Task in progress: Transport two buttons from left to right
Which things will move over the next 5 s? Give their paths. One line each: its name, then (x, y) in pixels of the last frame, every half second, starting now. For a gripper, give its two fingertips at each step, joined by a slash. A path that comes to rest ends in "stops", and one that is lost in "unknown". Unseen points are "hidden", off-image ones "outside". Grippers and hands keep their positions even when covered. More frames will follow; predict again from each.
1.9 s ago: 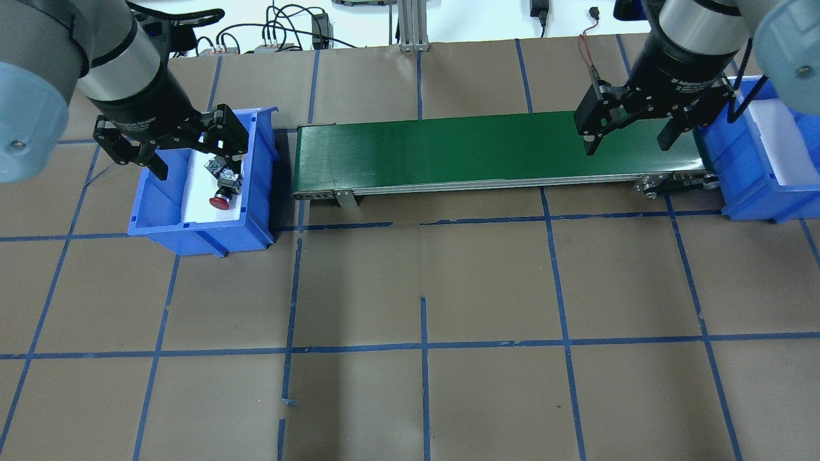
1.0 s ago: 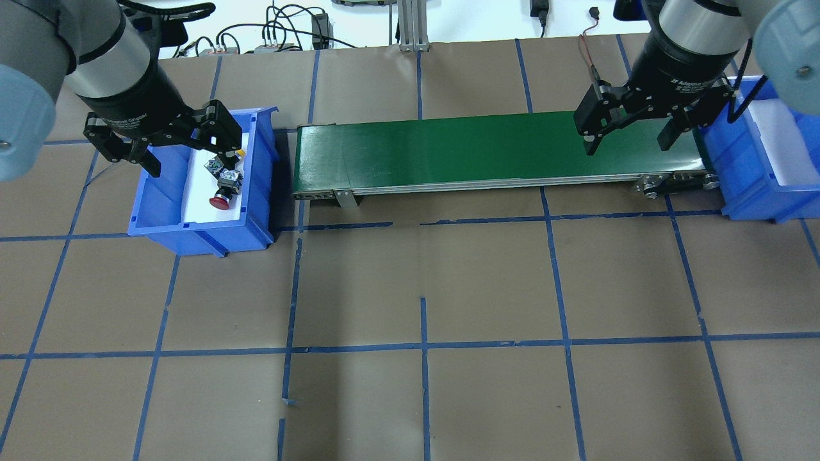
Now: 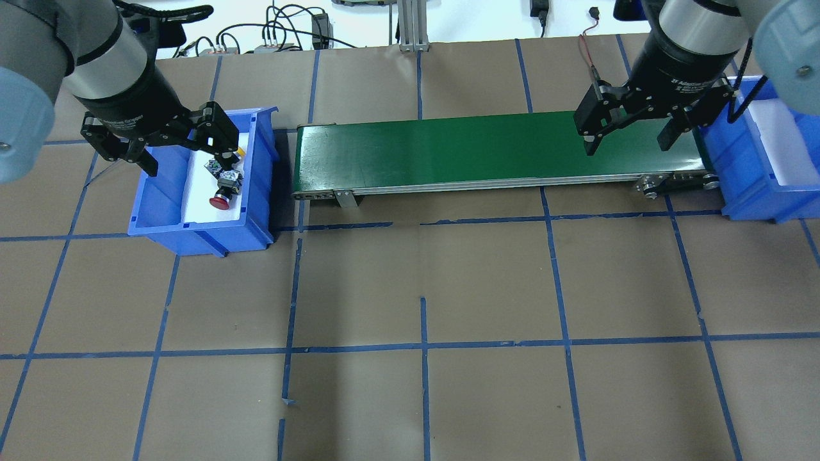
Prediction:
red-capped push button: (225, 190) (225, 190) (225, 190) (225, 190) (225, 190) (225, 190) (225, 190) (225, 190) (225, 190) (224, 191) (205, 176)
robot's left gripper: (158, 169)/(225, 164) (112, 148)/(174, 146) (143, 141)/(194, 135) (172, 154)/(211, 149) (181, 162)/(217, 157) (190, 168)/(225, 163) (197, 176)/(229, 171) (203, 184)/(233, 180) (209, 191)/(238, 187) (212, 192)/(238, 188) (209, 181)/(228, 179)

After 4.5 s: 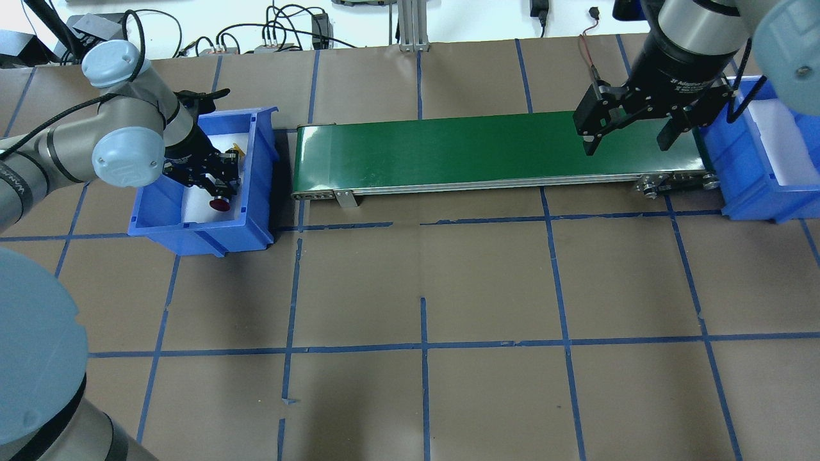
red-capped push button: (224, 191) (203, 175) (183, 159) (186, 149) (246, 142) (291, 138) (317, 139) (329, 140) (366, 150) (379, 152) (384, 151)
robot's left gripper: (213, 192)/(237, 188) (208, 180)/(227, 178) (176, 157)/(197, 155) (180, 147)/(203, 144) (237, 141)/(260, 138) (284, 138)/(305, 135) (311, 140)/(331, 138) (317, 136)/(337, 135) (311, 137)/(344, 134) (285, 125)/(332, 121) (217, 117)/(265, 117)
robot's right gripper: (589, 150)/(657, 146) (590, 150)/(657, 146) (589, 151)/(657, 147) (589, 151)/(657, 147) (589, 152)/(657, 148) (589, 152)/(657, 148) (590, 157)/(658, 153) (590, 149)/(656, 145) (576, 129)/(636, 125) (566, 123)/(622, 119) (555, 122)/(608, 119)

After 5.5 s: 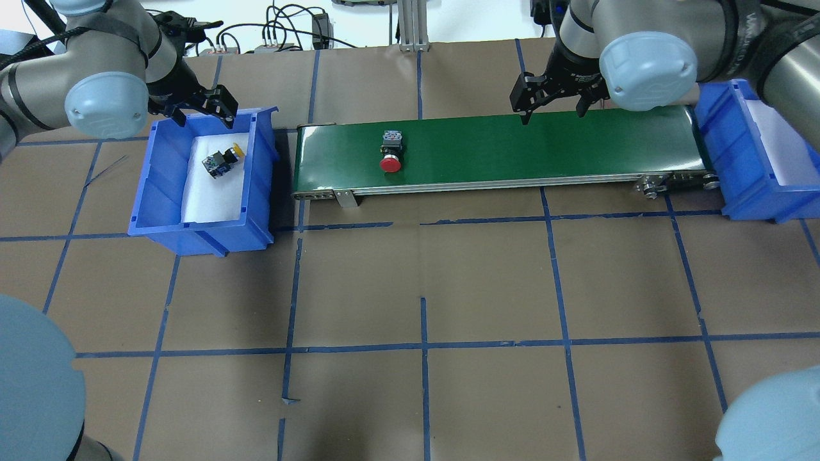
red-capped push button: (392, 151) (398, 151) (406, 150) (412, 150) (419, 150) (426, 149) (433, 149) (441, 149) (449, 148) (457, 147) (463, 147)
yellow-capped push button: (223, 160) (223, 160) (223, 160) (223, 160) (223, 160) (223, 160) (223, 160) (223, 160) (224, 160) (221, 153) (207, 139)
robot's left gripper: (185, 122)/(230, 124) (182, 116)/(222, 130) (188, 116)/(219, 141) (181, 125)/(206, 150) (195, 150)/(217, 171) (201, 155)/(222, 174) (202, 152)/(223, 172) (207, 157)/(227, 176) (211, 160)/(230, 178) (211, 158)/(223, 169) (195, 141)/(208, 153)

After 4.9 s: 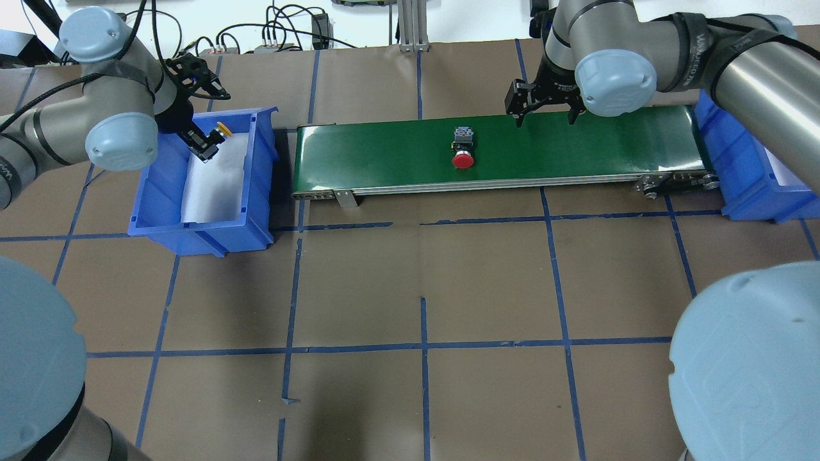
red-capped push button: (463, 147) (470, 147) (478, 146) (485, 146) (493, 146) (501, 145) (509, 145) (517, 145) (525, 144) (531, 144) (536, 141)
yellow-capped push button: (210, 141) (183, 125) (191, 117) (241, 120) (284, 122) (314, 127) (329, 137) (340, 148) (349, 153) (357, 152) (364, 151)
robot's left gripper: (197, 143)/(210, 154) (164, 128)/(180, 141) (176, 124)/(197, 132) (221, 125)/(243, 128) (276, 130)/(297, 129) (306, 136)/(326, 134) (324, 145)/(344, 143) (321, 148)/(350, 145) (298, 132)/(344, 131) (256, 131)/(304, 130) (220, 119)/(275, 117)
robot's right gripper: (521, 123)/(569, 121) (521, 123)/(569, 121) (519, 125)/(567, 123) (519, 124)/(566, 122) (517, 126)/(564, 124) (517, 125)/(563, 123) (516, 121)/(562, 118) (513, 123)/(558, 121) (510, 119)/(555, 116) (508, 125)/(548, 122) (521, 132)/(541, 131)

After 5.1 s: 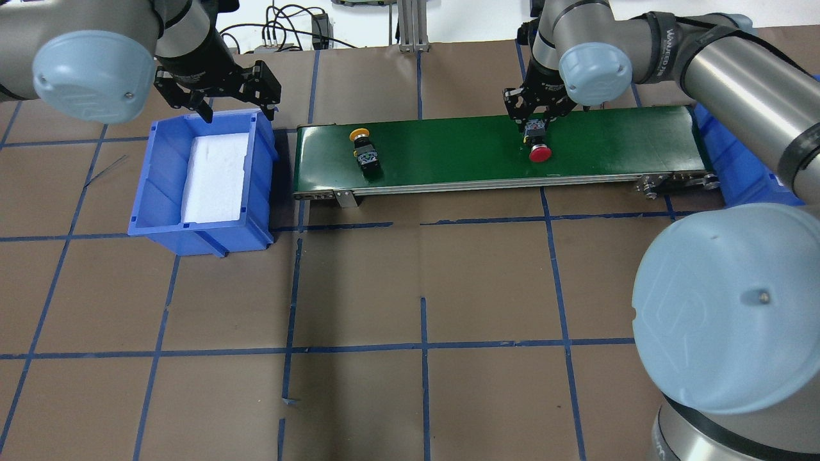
red-capped push button: (537, 140) (584, 113) (677, 97) (773, 99) (807, 106) (804, 108) (795, 105) (773, 121) (764, 138) stops
yellow-capped push button: (365, 151) (373, 151) (380, 150) (386, 149) (394, 148) (402, 147) (409, 147) (417, 146) (424, 146) (433, 146) (440, 146)
robot's left gripper: (214, 118)/(270, 115) (193, 121)/(254, 118) (178, 142)/(239, 137) (166, 142)/(229, 139) (158, 150)/(223, 146) (153, 167)/(219, 163) stops
robot's right gripper: (523, 130)/(542, 129) (562, 102)/(583, 101) (656, 86)/(678, 85) (754, 83)/(778, 83) (792, 96)/(815, 95) (783, 94)/(805, 92) (777, 90)/(799, 87) (767, 94)/(794, 91) (762, 85)/(810, 80) (761, 50)/(811, 41) (690, 32)/(739, 20)

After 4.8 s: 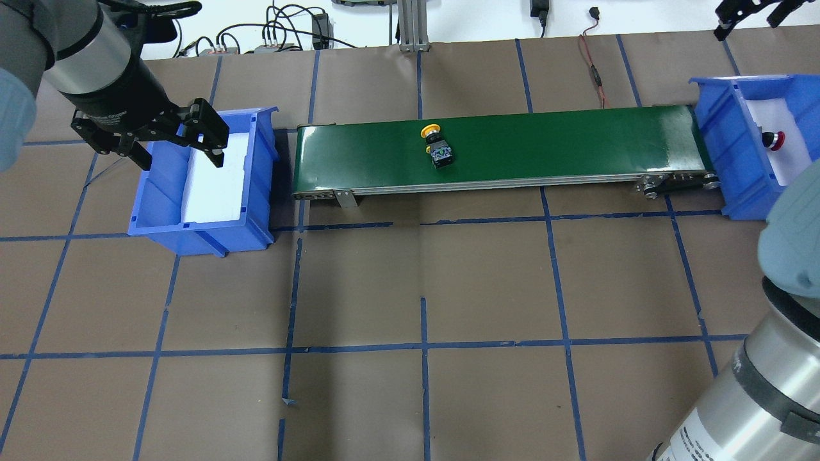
yellow-capped push button: (437, 146) (444, 145) (452, 145) (459, 145) (465, 144) (473, 143) (481, 143) (489, 143) (497, 142) (504, 142) (511, 142)
robot's right gripper: (721, 35)/(770, 24) (636, 38)/(685, 29) (576, 71)/(624, 66) (553, 106)/(602, 104) (542, 131)/(591, 130) (529, 133)/(577, 132) (524, 135)/(572, 134) (524, 135)/(571, 134) (523, 136)/(570, 134) (516, 139)/(563, 136) (512, 138)/(559, 135)

